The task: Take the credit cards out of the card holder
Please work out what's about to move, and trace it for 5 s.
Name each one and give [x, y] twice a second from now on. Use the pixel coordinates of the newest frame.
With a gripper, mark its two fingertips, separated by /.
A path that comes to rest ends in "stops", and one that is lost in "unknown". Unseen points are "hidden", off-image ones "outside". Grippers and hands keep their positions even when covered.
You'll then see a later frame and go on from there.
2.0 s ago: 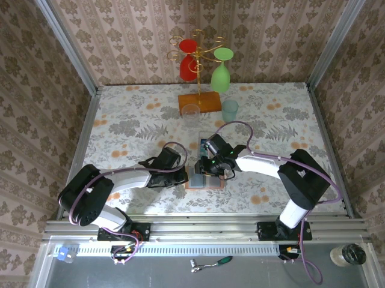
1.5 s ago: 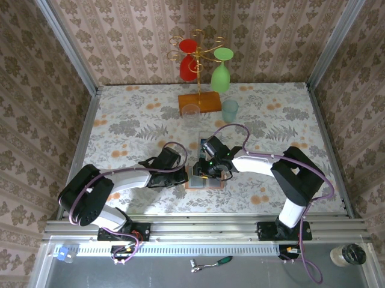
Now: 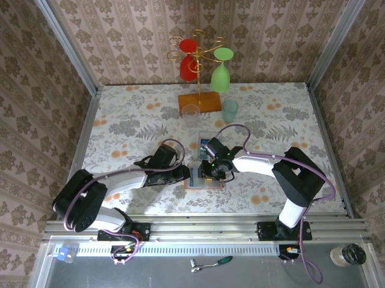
robot's left gripper: [186, 176]/[190, 175] [191, 175]/[195, 173] [193, 174]/[196, 173] [198, 171]/[201, 169] [208, 171]/[213, 170] [212, 173]/[219, 170] [197, 166]/[202, 164] [188, 177]/[194, 175] [189, 178]/[195, 175] [191, 175]/[194, 174] [193, 176]/[194, 176]
robot's right gripper: [200, 176]/[205, 177] [201, 177]/[206, 178] [201, 177]/[206, 178] [206, 167]/[211, 168] [219, 165]/[224, 166] [222, 168]/[227, 170] [215, 173]/[220, 174] [209, 171]/[215, 172] [206, 171]/[211, 172] [204, 172]/[209, 173] [201, 174]/[206, 175]

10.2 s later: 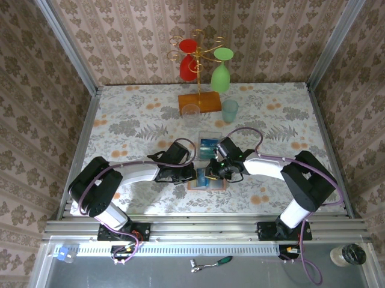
blue credit card: [203, 178] [205, 177] [210, 172] [215, 167] [218, 156] [214, 144] [210, 139] [210, 143] stops
robot's left gripper: [195, 178]/[195, 178] [195, 178]/[195, 178] [195, 178]/[195, 178] [194, 179]/[194, 179] [192, 176]/[194, 176] [186, 171]/[188, 171] [182, 171]/[184, 170] [182, 171]/[184, 171] [184, 171]/[185, 170] [186, 172]/[187, 171] [187, 173]/[187, 173]
robot's right gripper: [206, 175]/[208, 175] [209, 174]/[210, 175] [213, 173]/[214, 173] [217, 162]/[217, 162] [219, 154]/[219, 154] [212, 138]/[212, 138] [211, 137]/[211, 137] [213, 137]/[214, 135] [214, 140]/[216, 138] [212, 156]/[214, 155] [207, 166]/[210, 166]

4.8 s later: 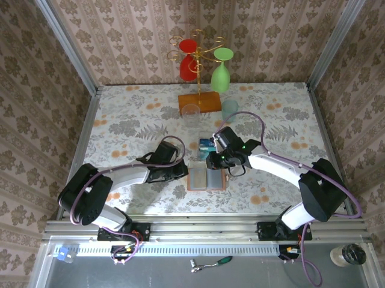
robot's right gripper: [208, 164]/[211, 163] [204, 169]/[208, 169] [203, 170]/[208, 171] [202, 171]/[207, 172] [198, 174]/[204, 175] [196, 176]/[202, 177] [200, 177]/[206, 178] [201, 176]/[206, 177] [195, 177]/[200, 178] [197, 179]/[202, 180] [199, 179]/[204, 180]

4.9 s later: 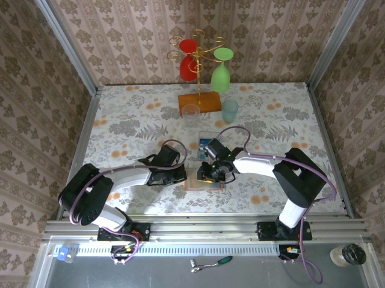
robot's left gripper: [185, 177]/[185, 177] [187, 173]/[188, 173] [190, 175]/[193, 174] [192, 177]/[196, 176] [194, 176]/[197, 175] [196, 176]/[199, 174] [192, 177]/[197, 175] [196, 175]/[200, 173] [198, 173]/[201, 172] [198, 173]/[202, 171] [206, 173]/[211, 171]
robot's right gripper: [199, 179]/[204, 180] [200, 179]/[204, 180] [202, 180]/[206, 181] [204, 179]/[207, 180] [205, 179]/[207, 179] [205, 178]/[207, 179] [205, 178]/[206, 179] [205, 178]/[206, 178] [205, 177]/[206, 178] [207, 172]/[210, 173] [215, 166]/[218, 168]

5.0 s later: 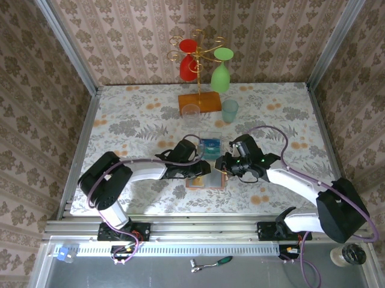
robot's left gripper: [206, 173]/[210, 171] [212, 170]/[218, 168] [214, 168]/[222, 165] [208, 165]/[215, 162] [190, 170]/[195, 167] [183, 174]/[188, 172] [184, 175]/[188, 172] [183, 169]/[187, 167] [171, 161]/[176, 159] [173, 166]/[178, 164] [183, 170]/[187, 168]
robot's right gripper: [215, 166]/[218, 168] [220, 166]/[224, 168] [222, 166]/[227, 169] [221, 168]/[226, 170] [210, 167]/[213, 168] [206, 174]/[209, 175] [210, 176]/[213, 177] [210, 173]/[213, 174] [215, 166]/[219, 167] [215, 169]/[219, 170] [211, 171]/[215, 172]

